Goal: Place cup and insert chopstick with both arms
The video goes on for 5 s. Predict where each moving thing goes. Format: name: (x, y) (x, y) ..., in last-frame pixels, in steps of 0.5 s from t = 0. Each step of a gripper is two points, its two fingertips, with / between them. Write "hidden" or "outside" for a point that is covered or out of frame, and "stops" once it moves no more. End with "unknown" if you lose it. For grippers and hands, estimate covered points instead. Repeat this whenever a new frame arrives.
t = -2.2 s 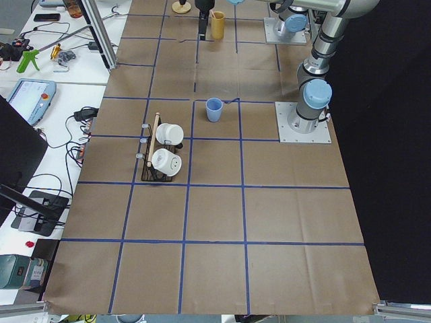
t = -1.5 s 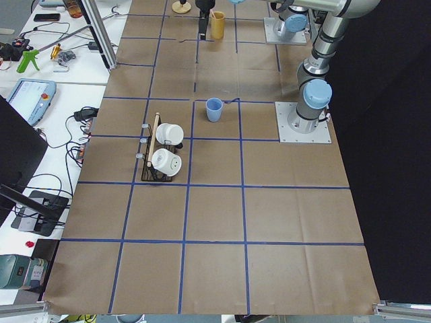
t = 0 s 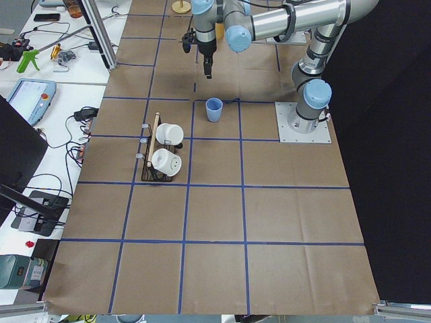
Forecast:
light blue cup: (214, 110) (214, 110) (213, 107) (210, 97) (207, 87) (205, 71) (202, 59) (198, 57) stops
right gripper: (209, 79)/(208, 75) (212, 96)/(212, 92) (214, 104)/(214, 101) (211, 92)/(211, 89) (208, 80)/(208, 78) (206, 63)/(206, 61) (204, 51)/(204, 49) (202, 50)/(202, 48) (200, 48)/(201, 45) (199, 45)/(199, 42) (200, 43)/(200, 39)

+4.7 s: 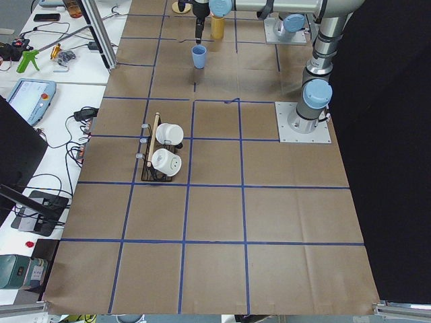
pink chopstick: hidden hidden (192, 30) (193, 32) (194, 37) (194, 41) (194, 46) stops
left gripper: outside outside (185, 13)/(185, 12) (185, 16)/(185, 15) (185, 21)/(185, 19) (185, 26)/(185, 24) (185, 32)/(185, 29) outside outside outside outside
right gripper: (198, 44)/(199, 40) (201, 42)/(201, 39) (204, 41)/(204, 37) stops

